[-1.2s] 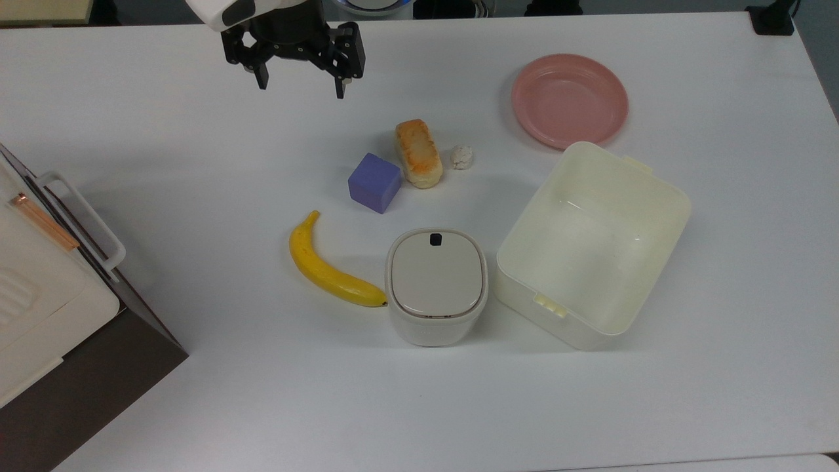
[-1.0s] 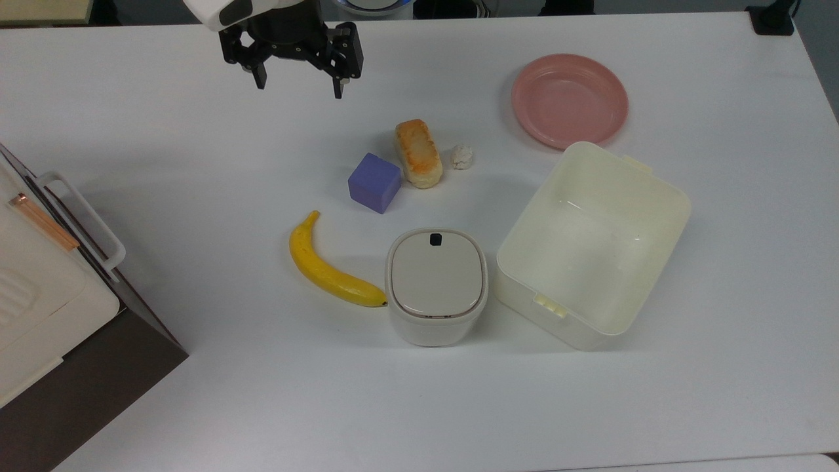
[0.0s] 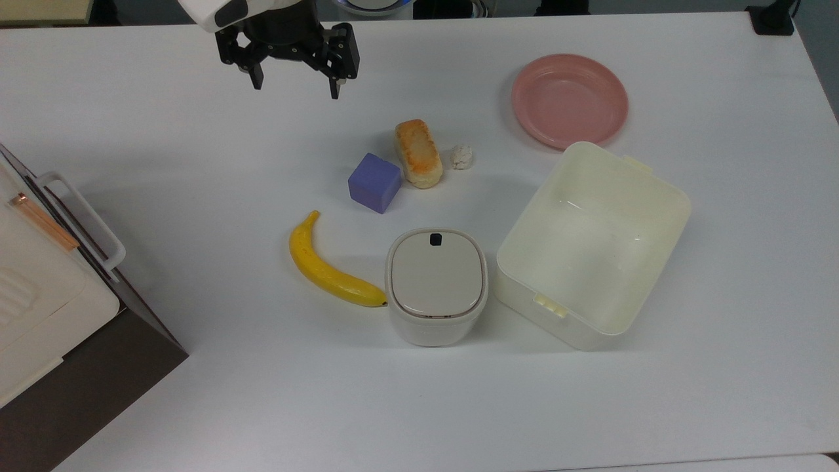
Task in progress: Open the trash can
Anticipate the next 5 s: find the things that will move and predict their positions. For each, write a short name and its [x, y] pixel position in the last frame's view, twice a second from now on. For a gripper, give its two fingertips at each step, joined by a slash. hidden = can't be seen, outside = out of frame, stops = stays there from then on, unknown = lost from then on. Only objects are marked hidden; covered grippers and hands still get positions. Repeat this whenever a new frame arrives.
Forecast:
gripper: [263, 86]/[333, 94] [263, 86]/[333, 95] [265, 90]/[334, 95] [277, 96]/[345, 100] [312, 107]/[376, 105] [309, 109]/[371, 108] [347, 153]/[372, 151] [405, 215]/[405, 215] [430, 255]/[431, 255] [432, 271]/[433, 271] [416, 243]/[428, 242]

